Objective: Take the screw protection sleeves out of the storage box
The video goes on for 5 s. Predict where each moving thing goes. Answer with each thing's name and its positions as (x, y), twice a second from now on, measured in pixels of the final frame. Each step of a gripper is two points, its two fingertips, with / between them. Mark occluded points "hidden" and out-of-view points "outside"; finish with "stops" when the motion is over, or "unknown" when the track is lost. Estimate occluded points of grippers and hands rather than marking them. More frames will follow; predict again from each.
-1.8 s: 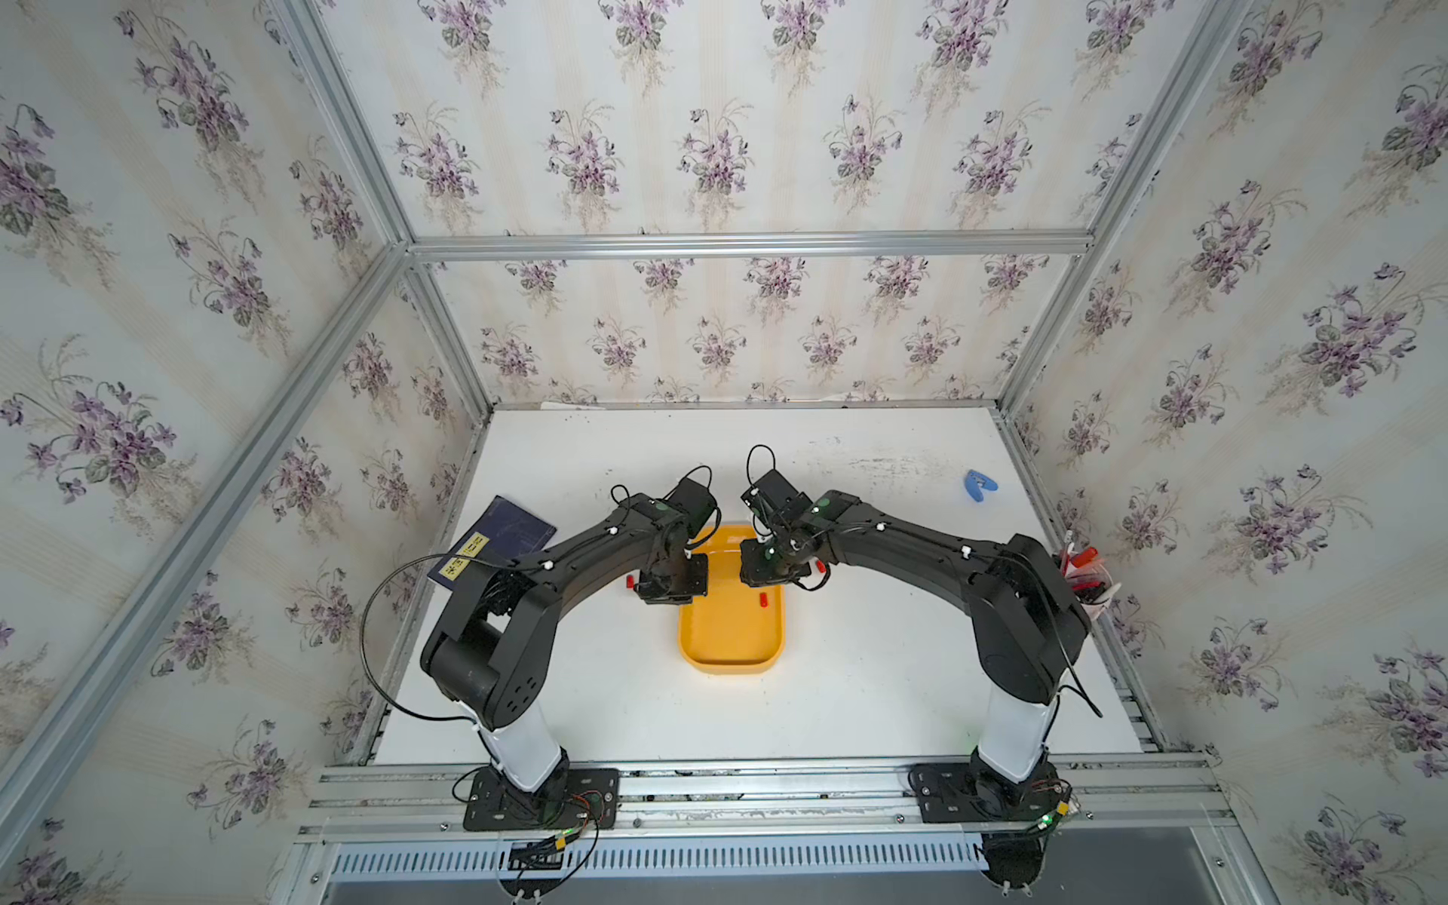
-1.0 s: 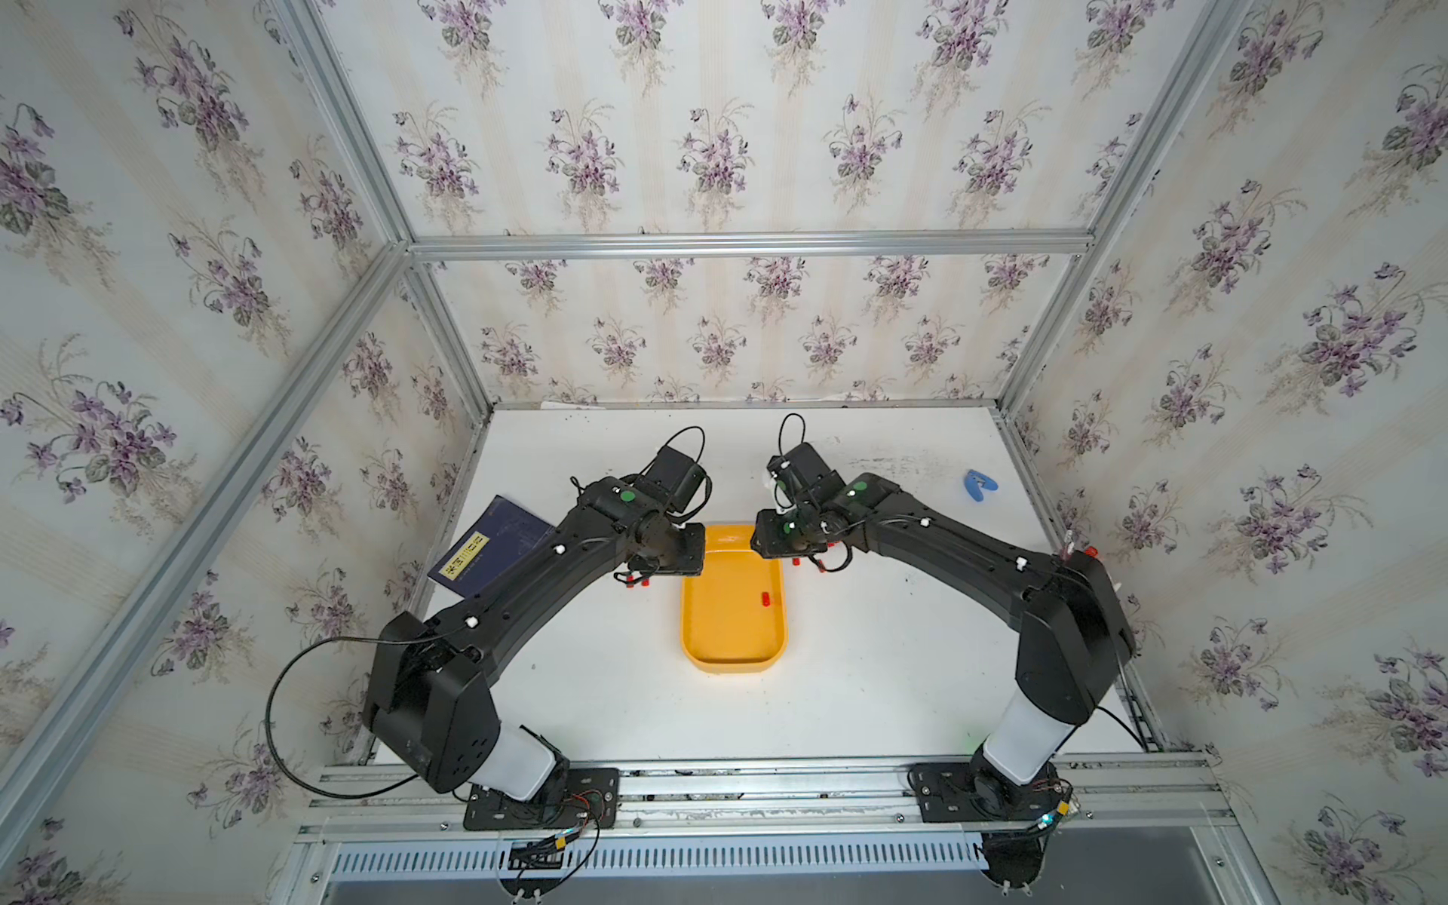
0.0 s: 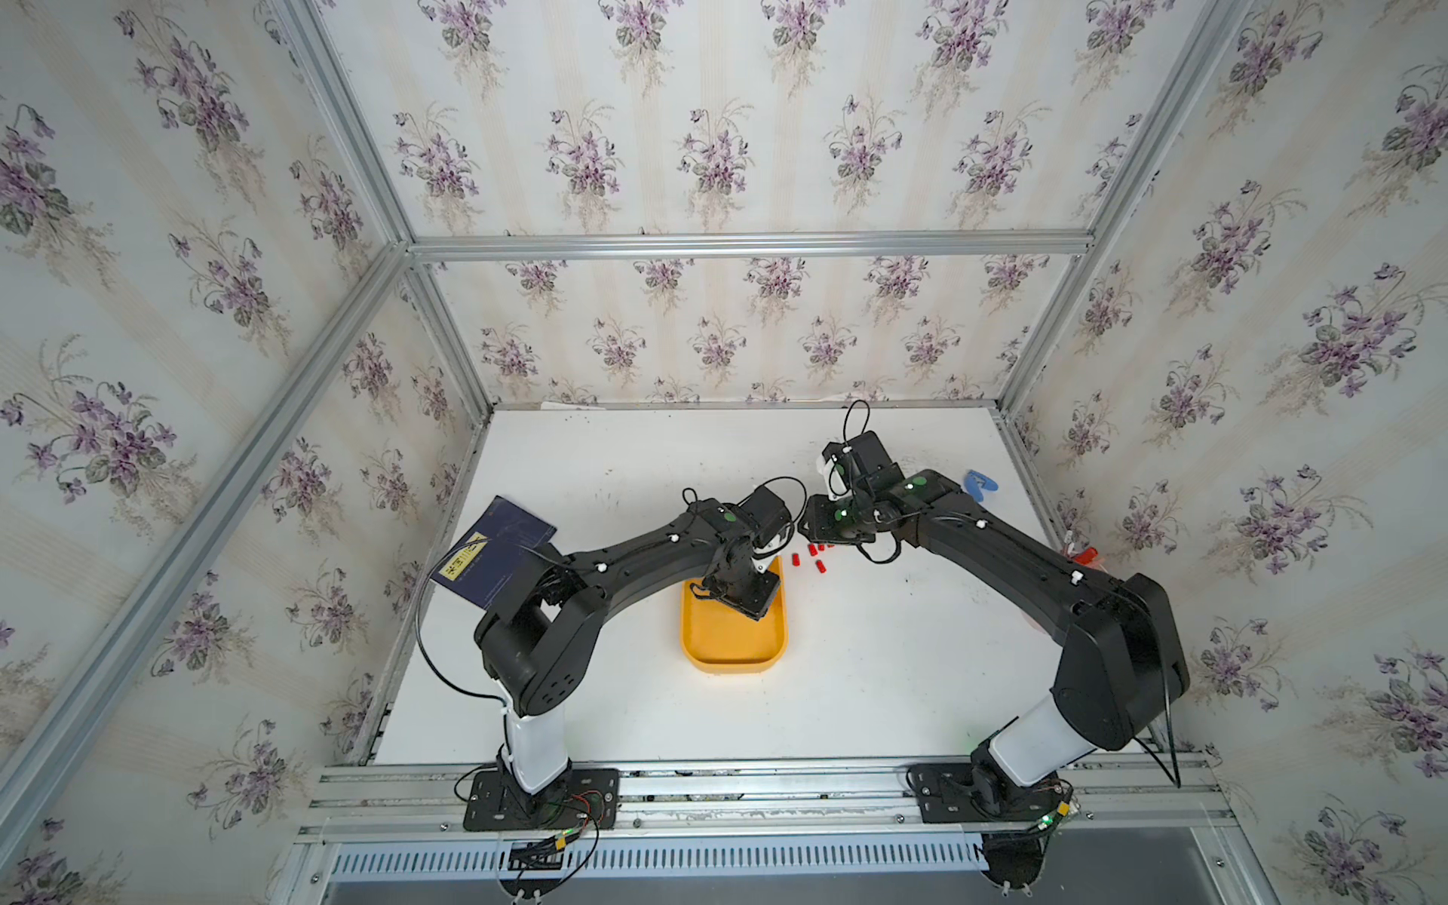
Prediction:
robot's left gripper: (744, 603)/(765, 613) (745, 604)/(766, 609) (749, 599)/(770, 603) (755, 595)/(775, 597) (756, 596)/(762, 598) (736, 591)/(743, 596) (728, 593)/(735, 601) (717, 552)/(734, 571) (645, 512)/(674, 515) (620, 531)/(648, 530) (620, 535)/(647, 534)
robot's right gripper: (799, 527)/(818, 529) (801, 532)/(820, 533) (803, 538)/(822, 539) (802, 539)/(820, 539) (799, 537)/(817, 538) (798, 537)/(816, 537) (798, 535)/(816, 534) (797, 531)/(815, 530) (741, 551)/(751, 536) (727, 592)/(731, 574) (732, 599)/(733, 579)

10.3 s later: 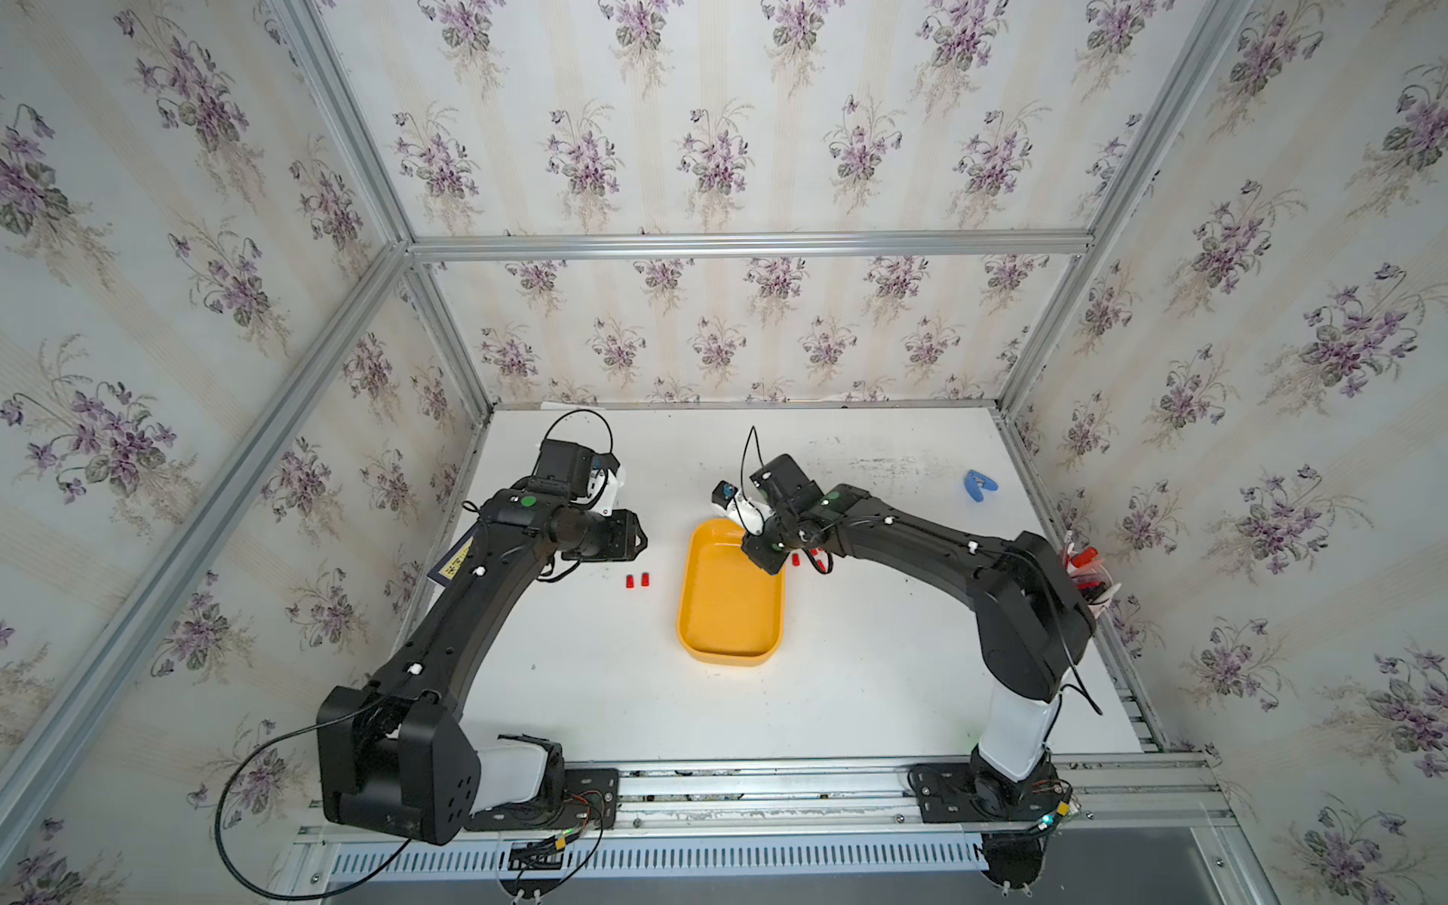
robot's left gripper: (622, 544)/(646, 543) (623, 544)/(647, 543) (623, 545)/(647, 544) (624, 546)/(648, 545) (624, 547)/(648, 545) (648, 560)/(672, 560) (671, 578)/(697, 580) (683, 576)/(695, 578) (672, 570)/(680, 571) stops
robot's right gripper: (744, 550)/(748, 545) (813, 540)/(818, 535) (826, 558)/(832, 554) (825, 559)/(832, 554) (827, 554)/(836, 548) (833, 528)/(845, 521) (828, 522)/(840, 517) (830, 533)/(843, 529) (841, 553)/(847, 552) stops

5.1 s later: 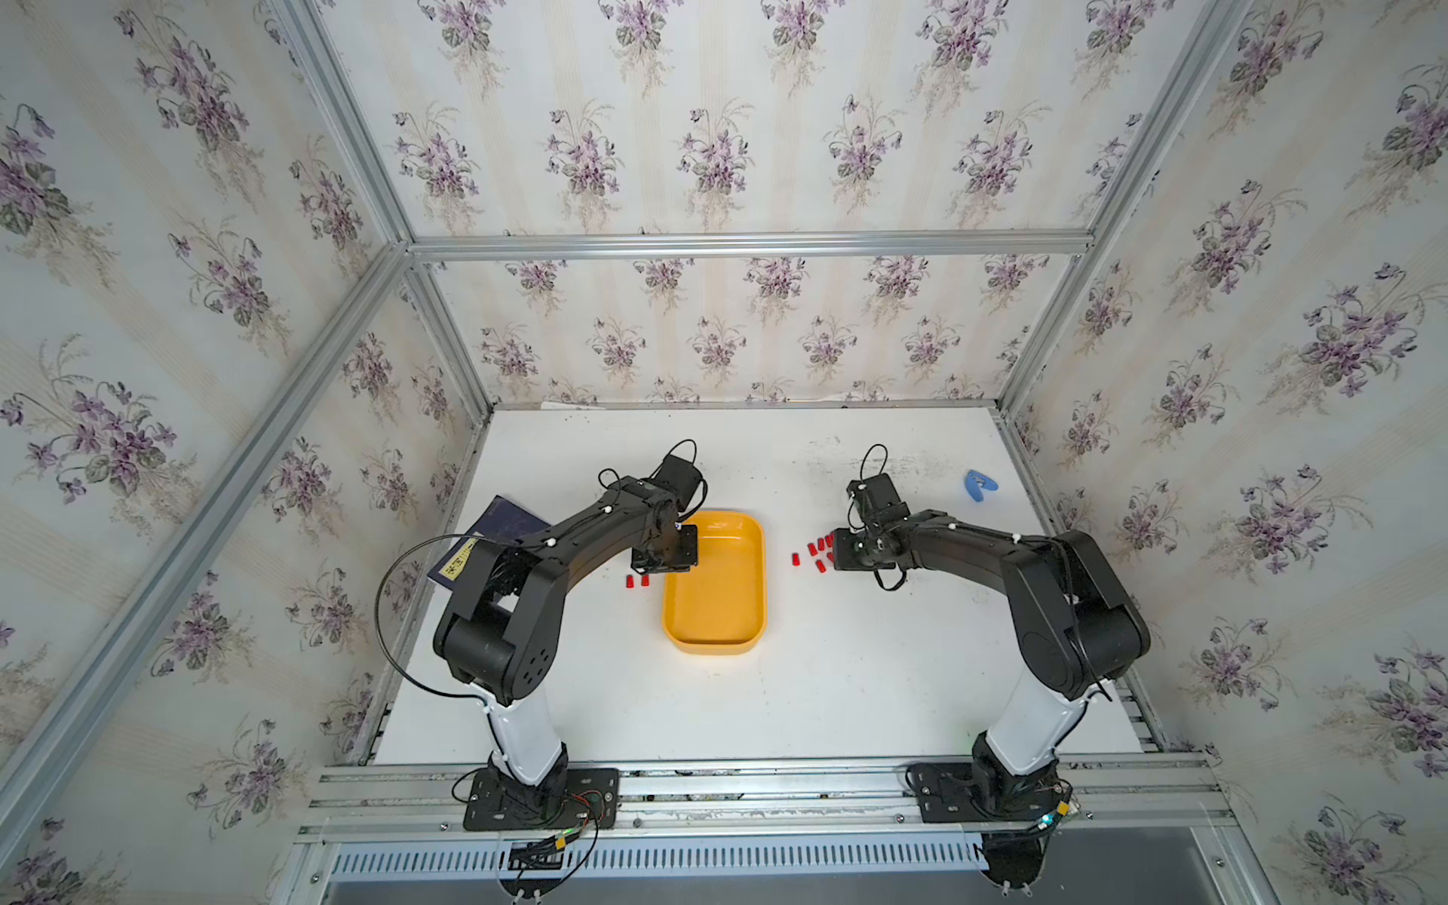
robot's left gripper: (669, 567)/(683, 566) (670, 566)/(685, 565) (665, 565)/(691, 562) (650, 529)/(702, 523) (615, 474)/(675, 472) (608, 503)/(667, 505) (626, 524)/(682, 530) (591, 516)/(649, 519) (576, 518)/(633, 516) (589, 524)/(643, 524) (590, 527)/(644, 527)
robot's right gripper: (840, 555)/(842, 555) (839, 557)/(841, 557) (841, 548)/(843, 548) (877, 484)/(906, 484) (901, 471)/(931, 472) (855, 508)/(880, 511) (843, 532)/(864, 532) (856, 506)/(881, 506) stops

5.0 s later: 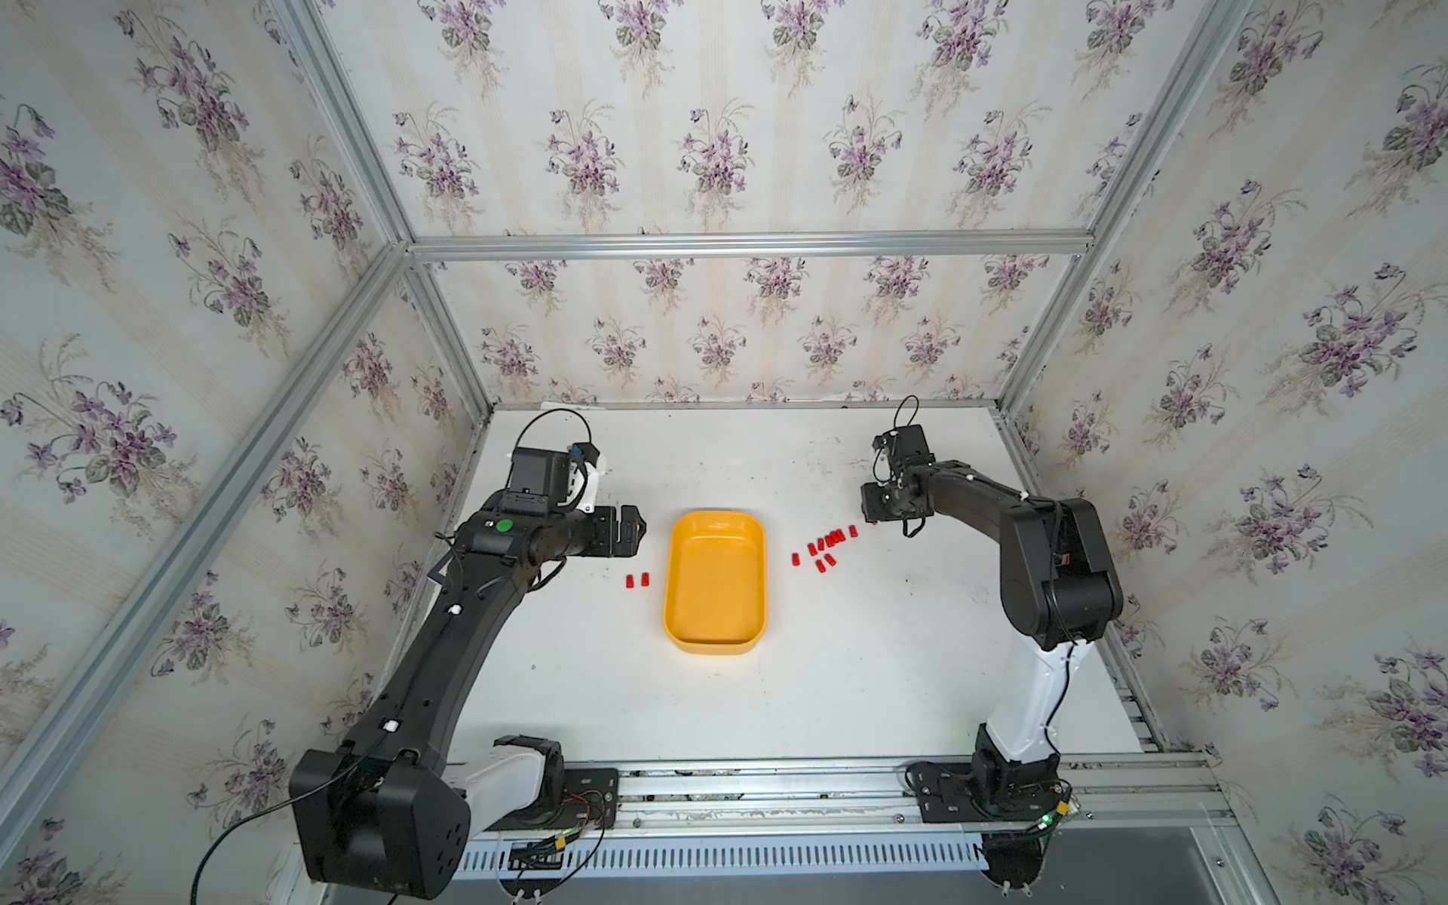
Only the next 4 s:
robot's left gripper: (590, 527)/(644, 527) (589, 529)/(643, 529) (589, 530)/(643, 530) (589, 532)/(642, 533) (589, 533)/(642, 533) (586, 528)/(640, 528) (499, 476)/(562, 463) (490, 558)/(546, 540) (545, 536)/(600, 535)
robot's right gripper: (864, 508)/(887, 507) (859, 520)/(881, 516) (865, 518)/(874, 517) (864, 523)/(870, 522) (859, 526)/(870, 526) (864, 515)/(884, 515) (896, 473)/(950, 469) (934, 507)/(992, 513) (925, 517)/(980, 525)

